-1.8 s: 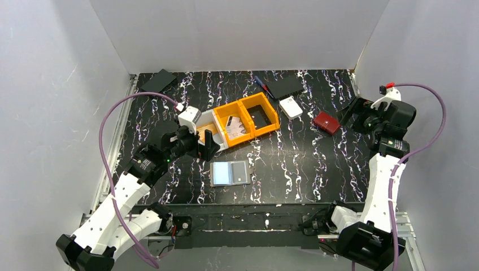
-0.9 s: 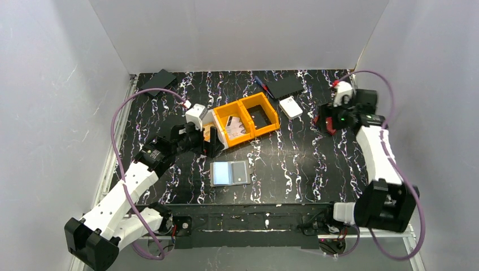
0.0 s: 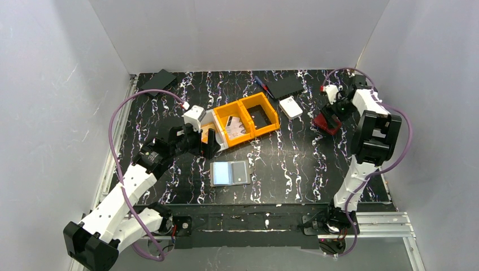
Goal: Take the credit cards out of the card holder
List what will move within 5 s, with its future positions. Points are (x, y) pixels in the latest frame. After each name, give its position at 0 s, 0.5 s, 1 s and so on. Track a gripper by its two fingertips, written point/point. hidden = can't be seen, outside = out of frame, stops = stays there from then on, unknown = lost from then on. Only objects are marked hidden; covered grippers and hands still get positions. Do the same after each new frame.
red card holder: (327, 124) (326, 124) (311, 139) (284, 157) (273, 165) (270, 169) (270, 170) (270, 170) (268, 171) (266, 171) (262, 172)
robot's left gripper: (200, 135)/(219, 144) (200, 136)/(219, 145) (202, 136)/(220, 145) (216, 150)/(230, 155) (237, 170)/(248, 175) (267, 164)/(270, 165) (264, 166)/(275, 165) (266, 167)/(273, 167) (265, 168)/(266, 168) (258, 165)/(258, 165) (248, 174)/(248, 174)
robot's right gripper: (328, 127)/(341, 116) (327, 128)/(336, 122) (315, 145)/(320, 140) (288, 162)/(294, 155) (277, 169)/(284, 158) (285, 157)/(296, 147) (291, 152)/(303, 145) (292, 151)/(304, 144) (294, 151)/(307, 144) (293, 153)/(305, 146) (275, 173)/(278, 152)

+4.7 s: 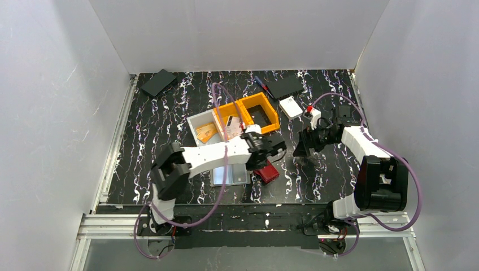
red card holder: (265, 171) (260, 172) (255, 174) (254, 171) (254, 170) (254, 172) (253, 172) (252, 170) (254, 166) (266, 162) (275, 164)
grey card holder with blue sleeves: (230, 173) (227, 174) (223, 176) (220, 177) (220, 177) stops
robot's left gripper: (257, 165)/(257, 165) (249, 174)/(249, 174) (251, 177)/(251, 177) (251, 178)/(251, 178) (249, 179)/(249, 179) (248, 180)/(248, 180) (249, 182)/(249, 182) (250, 182)/(250, 182) (249, 183)/(249, 183) (248, 179)/(248, 179) (269, 157)/(269, 157)
robot's right gripper: (293, 154)/(304, 146) (273, 175)/(275, 154) (258, 191)/(255, 169) (260, 190)/(256, 169) (268, 164)/(269, 156) (271, 165)/(274, 151) (260, 185)/(258, 164) (261, 173)/(261, 164) (262, 163)/(262, 163) (274, 154)/(274, 154) (286, 162)/(288, 159)

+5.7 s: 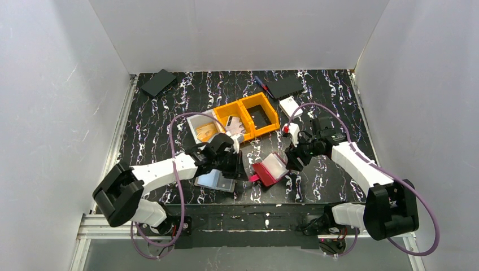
red card holder: (269, 170) (261, 176) (259, 177) (260, 178) stops
robot's left gripper: (249, 178)/(249, 178) (224, 181)/(230, 181) (219, 171)/(234, 173) (225, 178)/(233, 181) (241, 180)/(245, 180) (258, 173)/(261, 174) (266, 173)/(270, 174) (249, 180)/(254, 181) stops
robot's right gripper: (286, 167)/(291, 156) (279, 163)/(280, 161) (271, 171)/(271, 171) (248, 185)/(248, 184) (257, 170)/(258, 167) (268, 165)/(269, 163) (271, 166)/(272, 164) (269, 169)/(271, 165) (266, 173)/(268, 165) (261, 177)/(263, 170) (256, 180)/(257, 176)

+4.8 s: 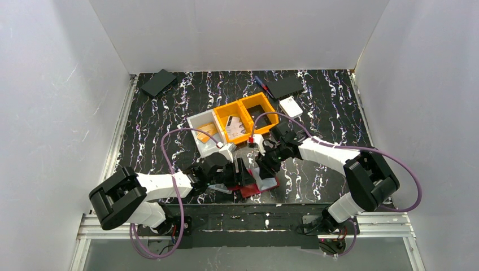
robot's left gripper: (248, 180)/(256, 180) (247, 178)/(254, 178) (252, 172)/(255, 172) (253, 182)/(253, 182) (250, 183)/(250, 183) (250, 183)/(250, 183) (250, 183)/(250, 183) (250, 183)/(250, 183) (248, 183)/(248, 183) (247, 183)/(247, 183) (244, 184)/(244, 184)
robot's right gripper: (259, 178)/(261, 171) (255, 182)/(256, 180) (250, 186)/(251, 185) (251, 183)/(251, 183) (261, 164)/(263, 160) (262, 170)/(267, 165) (262, 172)/(265, 167) (260, 175)/(262, 171) (256, 183)/(256, 181) stops

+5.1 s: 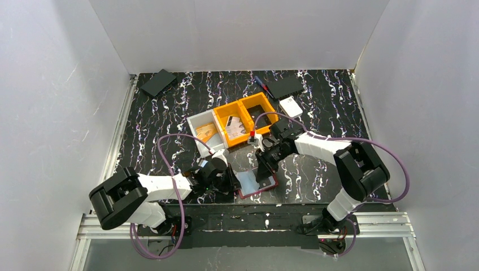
red card holder: (256, 182) (252, 180) (252, 179) (251, 175) (250, 171) (251, 169) (250, 172) (250, 175) (253, 176) (258, 175) (266, 173)
robot's left gripper: (243, 184)/(243, 184) (238, 182)/(239, 181) (241, 179)/(244, 178) (248, 178)/(251, 177) (245, 168)/(249, 167) (245, 167)/(248, 166) (249, 170)/(254, 168) (246, 171)/(255, 168) (245, 175)/(246, 174) (257, 171)/(257, 171) (263, 168)/(264, 168)
robot's right gripper: (256, 180)/(257, 178) (259, 178)/(260, 175) (258, 178)/(259, 176) (260, 172)/(260, 172) (261, 168)/(261, 168) (263, 167)/(263, 167) (261, 170)/(261, 170) (254, 179)/(255, 177) (255, 180)/(255, 177) (261, 171)/(262, 167) (268, 160)/(270, 157)

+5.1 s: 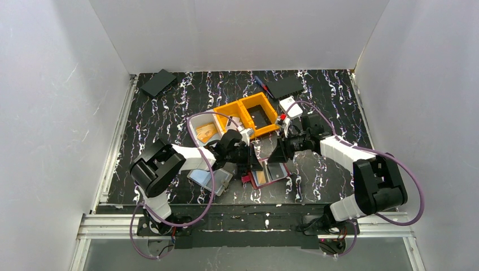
robot's left gripper: (264, 168)/(264, 168) (258, 170)/(262, 170) (253, 172)/(258, 171) (255, 170)/(259, 169) (258, 169)/(259, 168) (256, 169)/(256, 169) (258, 166)/(258, 166) (259, 166)/(259, 166) (258, 165)/(258, 165) (254, 164)/(255, 164) (253, 165)/(253, 165)
robot's right gripper: (268, 160)/(269, 157) (268, 161)/(270, 158) (267, 162)/(269, 160) (266, 162)/(269, 160) (266, 163)/(268, 161) (265, 164)/(268, 161) (265, 167)/(266, 164) stops

